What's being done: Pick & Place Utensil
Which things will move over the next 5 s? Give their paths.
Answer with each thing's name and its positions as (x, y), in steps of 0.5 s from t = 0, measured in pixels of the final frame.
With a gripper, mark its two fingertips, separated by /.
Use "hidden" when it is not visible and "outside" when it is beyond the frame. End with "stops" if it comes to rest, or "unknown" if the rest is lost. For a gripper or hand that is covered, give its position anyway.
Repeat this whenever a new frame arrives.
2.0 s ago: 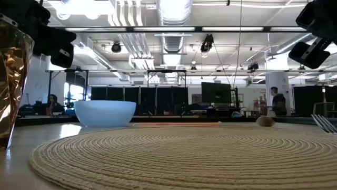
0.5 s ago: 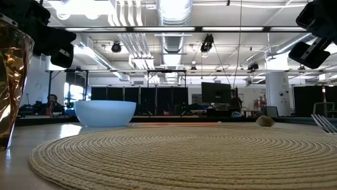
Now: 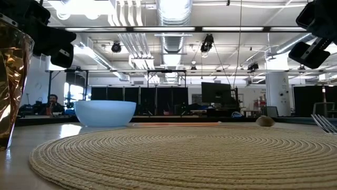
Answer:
robot's left gripper: (74, 44)/(74, 44) (74, 44)/(74, 44) (74, 44)/(74, 44) (74, 44)/(74, 44) (74, 44)/(74, 44) (74, 45)/(73, 45) (74, 42)/(74, 42) (75, 37)/(75, 37) (80, 31)/(80, 31) (82, 33)/(82, 33) (91, 47)/(92, 40)

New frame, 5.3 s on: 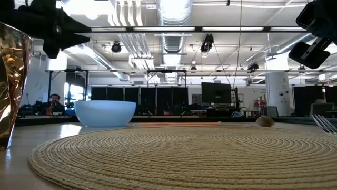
light blue bowl: (105, 113) (105, 113) (105, 113) (105, 113) (105, 113) (105, 113) (105, 113) (107, 111) (109, 108) (113, 92) (130, 70)
robot's left gripper: (91, 41)/(93, 34) (87, 49)/(94, 45) (90, 64)/(98, 61) (90, 77)/(98, 75) (88, 90)/(96, 90) (88, 99)/(96, 99) (87, 105)/(95, 106) (91, 106)/(91, 106) (93, 101)/(93, 101) (100, 86)/(100, 86) (118, 70)/(118, 70)

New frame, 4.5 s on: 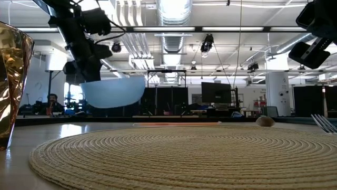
light blue bowl: (113, 92) (130, 70) (150, 59) (155, 73) (159, 78) (162, 77) (163, 76) (165, 74) (164, 71) (165, 68) (170, 64)
robot's left gripper: (100, 86)/(100, 86) (118, 70)/(118, 70) (137, 63)/(137, 63) (140, 70)/(140, 70) (145, 68)/(145, 68) (146, 66)/(146, 66) (147, 64)/(147, 64) (147, 63)/(147, 63) (146, 58)/(146, 58) (147, 54)/(147, 54) (151, 50)/(151, 50)
robot's right gripper: outside outside outside (280, 20)/(280, 20) (264, 19)/(264, 19) (255, 2)/(255, 2) (235, 1)/(235, 1) (228, 25)/(228, 25) (203, 31)/(203, 31) (193, 33)/(193, 33) (190, 40)/(192, 39)

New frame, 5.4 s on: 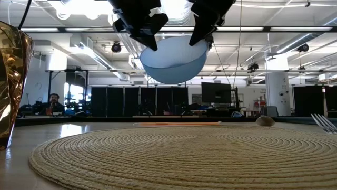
light blue bowl: (174, 60) (177, 60) (183, 60) (186, 59) (201, 64) (220, 55) (232, 50) (225, 37) (219, 20) (208, 47) (199, 81)
robot's left gripper: (155, 47)/(155, 47) (155, 47)/(155, 47) (157, 46)/(160, 47) (155, 42)/(162, 42) (151, 43)/(156, 44) (138, 33)/(142, 33) (132, 32)/(135, 31) (128, 36)/(131, 34) (124, 38)/(126, 37) (115, 43)/(117, 39) (107, 45)/(108, 40)
robot's right gripper: (191, 45)/(194, 45) (193, 48)/(193, 48) (195, 50)/(195, 50) (197, 51)/(197, 51) (203, 54)/(203, 54) (221, 51)/(221, 51) (236, 58)/(236, 58) (219, 66)/(219, 66) (215, 51)/(215, 51) (201, 66)/(201, 66) (190, 93)/(190, 93)

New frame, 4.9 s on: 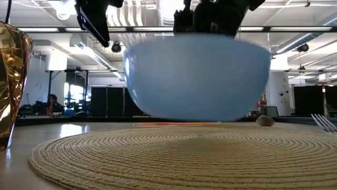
light blue bowl: (197, 77) (205, 96) (211, 104) stops
amber faceted cup: (6, 85) (6, 85) (6, 85) (6, 85) (6, 85) (6, 85) (6, 85) (6, 85) (6, 85) (4, 84) (2, 67)
robot's left gripper: (107, 45)/(108, 40) (107, 45)/(108, 40) (107, 45)/(108, 40) (107, 45)/(108, 40) (100, 42)/(100, 37) (81, 30)/(74, 21) (45, 17)/(26, 1) (36, 44)/(15, 31) (25, 60)/outside (14, 70)/(1, 65) (7, 61)/(7, 61)
robot's right gripper: (190, 89)/(190, 89) (193, 100)/(193, 100) (196, 101)/(196, 102) (198, 91)/(197, 95) (203, 54)/(201, 60) (223, 40)/(221, 45) (238, 28)/(236, 34) (236, 28)/(235, 33) (236, 29)/(235, 34) (237, 33)/(236, 37) (237, 33)/(236, 37)

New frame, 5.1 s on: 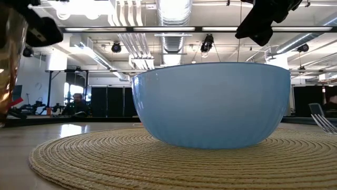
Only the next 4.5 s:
amber faceted cup: (2, 62) (75, 32) (112, 30) (117, 39) (115, 62) (116, 78) (113, 89) (111, 93) stops
robot's left gripper: (12, 51)/(11, 51) (88, 27)/(88, 27) (117, 30)/(117, 29) (113, 38)/(113, 37) (113, 57)/(113, 57) (120, 65)/(120, 65) (119, 76)/(119, 76) stops

